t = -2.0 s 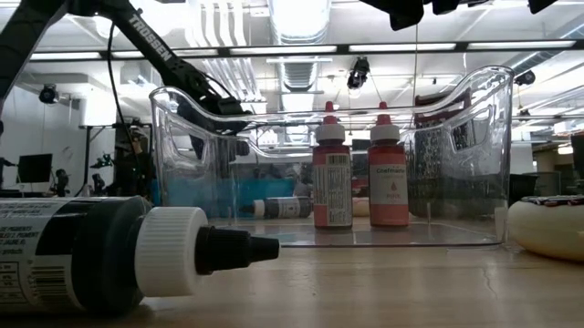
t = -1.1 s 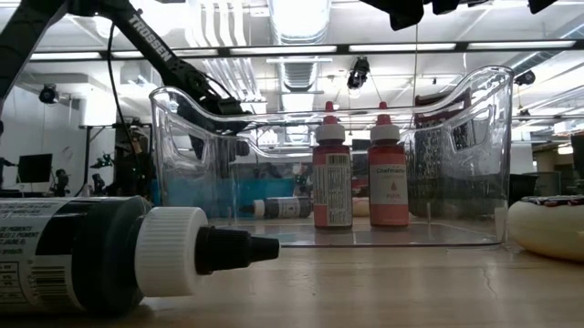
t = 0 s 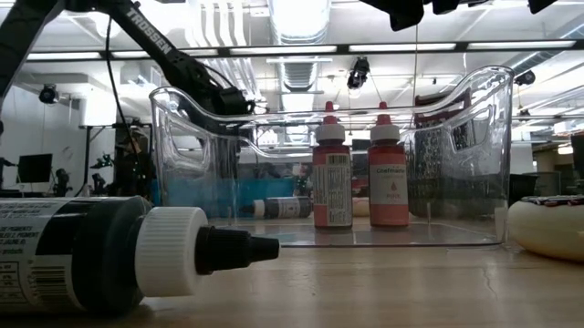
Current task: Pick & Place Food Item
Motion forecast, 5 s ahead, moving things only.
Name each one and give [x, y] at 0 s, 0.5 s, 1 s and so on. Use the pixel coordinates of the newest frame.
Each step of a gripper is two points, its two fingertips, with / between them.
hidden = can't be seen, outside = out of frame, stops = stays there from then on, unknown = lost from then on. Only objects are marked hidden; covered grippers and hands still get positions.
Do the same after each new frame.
robot's left gripper: [234, 191]/[238, 192] [245, 154]/[248, 153] [271, 95]/[273, 93] [249, 54]/[246, 47] [223, 74]/[215, 63] [221, 74]/[212, 65] [218, 82]/[209, 73] stops
robot's right gripper: outside [372, 3]/[358, 16] [370, 31]/[360, 38] [373, 24]/[360, 33] [373, 23]/[360, 33] [368, 24]/[355, 36] [356, 85]/[350, 92] [352, 128]/[348, 132] [350, 156]/[346, 159] stops

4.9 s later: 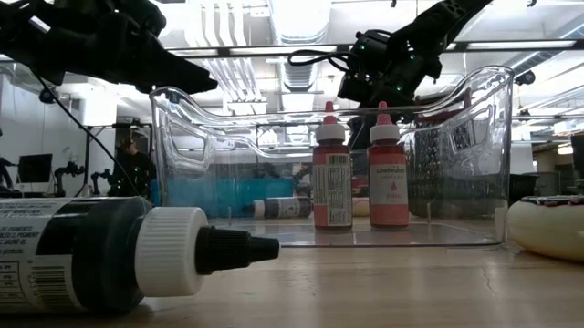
toy donut: [359, 207] [359, 207] [359, 207] [359, 207] [359, 207] [359, 207] [359, 207] [359, 207] [359, 207] [359, 205] [361, 178]
robot's right gripper: [349, 154]/[343, 157] [351, 156]/[345, 159] [361, 163]/[355, 165] [361, 180]/[355, 181] [362, 192]/[355, 193] [362, 192]/[355, 193] [364, 205]/[357, 206] [365, 211]/[358, 211] [363, 210]/[357, 210] [360, 210]/[360, 210] [352, 184]/[352, 184]

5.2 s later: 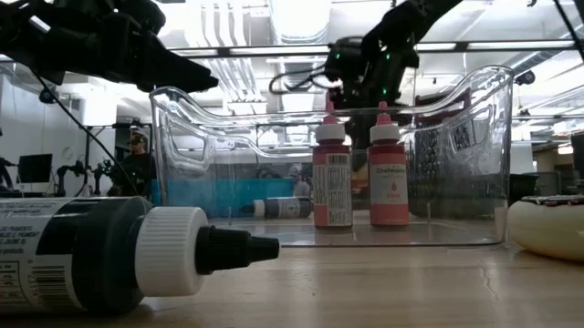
toy donut: [363, 160] [376, 128] [386, 122] [416, 139] [436, 168] hidden hidden hidden hidden hidden hidden
robot's right gripper: [353, 168]/[353, 168] [375, 129]/[375, 129] [386, 120]/[386, 120] [420, 137]/[420, 137] [447, 174]/[446, 174] [443, 191]/[443, 191] [444, 194]/[444, 194] [452, 200]/[450, 201] [455, 200]/[448, 201] [455, 199]/[448, 200] [435, 179]/[430, 181]

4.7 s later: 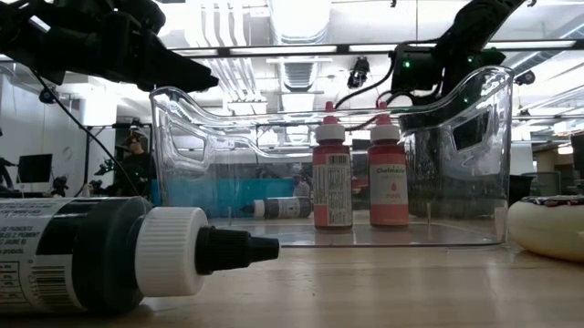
black food coloring bottle: [279, 208] [279, 208] [279, 208] [279, 208] [279, 208] [279, 208] [279, 208] [280, 208] [281, 207] [289, 184] [296, 163]
robot's left gripper: [218, 82]/[210, 74] [218, 82]/[210, 74] [216, 97]/[210, 86] [247, 143]/[250, 138] [257, 177]/[262, 176] [263, 187]/[266, 181] [276, 200]/[281, 198] [278, 208]/[282, 208] [280, 208]/[281, 208] [293, 187]/[293, 187] [297, 154]/[298, 154]
robot's right gripper: [449, 193]/[442, 194] [429, 170]/[424, 172] [406, 143]/[401, 144] [402, 130]/[396, 132] [413, 110]/[406, 112] [417, 102]/[410, 105] [418, 104]/[411, 106] [418, 104]/[411, 106] [417, 104]/[410, 106] [416, 103]/[409, 106] [389, 91]/[377, 101]

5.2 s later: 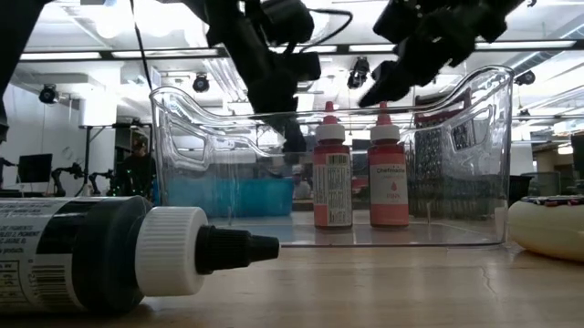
black food coloring bottle: [297, 159] [301, 113] [305, 101] [304, 102] [304, 101] [303, 101] [301, 77] [294, 34] [282, 17] [270, 0] [283, 0]
robot's left gripper: [301, 149]/[301, 149] [301, 108]/[301, 108] [307, 101]/[307, 101] [306, 104]/[306, 104] [308, 103]/[308, 103] [304, 85]/[303, 84] [287, 39]/[286, 36] [241, 4]/outside outside outside outside
robot's right gripper: [369, 95]/[359, 104] [351, 90]/[344, 99] [340, 91]/[332, 100] [325, 93]/[319, 101] [324, 94]/[320, 99] [321, 87]/[318, 93] [316, 80]/[313, 86] [336, 11]/[334, 20] [275, 17]/[274, 25] outside/[292, 8] outside

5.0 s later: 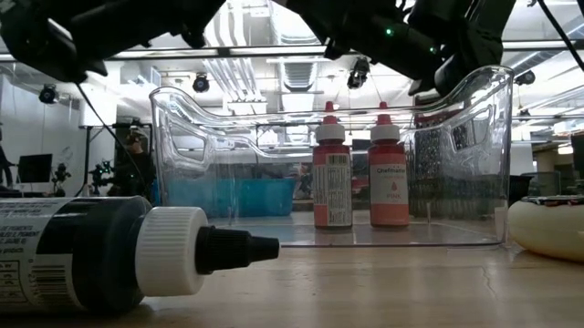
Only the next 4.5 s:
black food coloring bottle: [283, 0] [284, 0] [286, 0] [286, 0] [286, 12] [283, 20] [274, 46] [271, 89] [282, 122] [294, 142]
robot's left gripper: outside outside outside outside outside outside [275, 29]/[272, 23] [289, 61]/[282, 56] [298, 106]/[291, 102] [316, 124]/[313, 119]
robot's right gripper: outside outside outside outside outside outside/[284, 15] outside/[345, 17] [378, 7]/[370, 25] [378, 16]/[371, 32] [379, 21]/[372, 36]

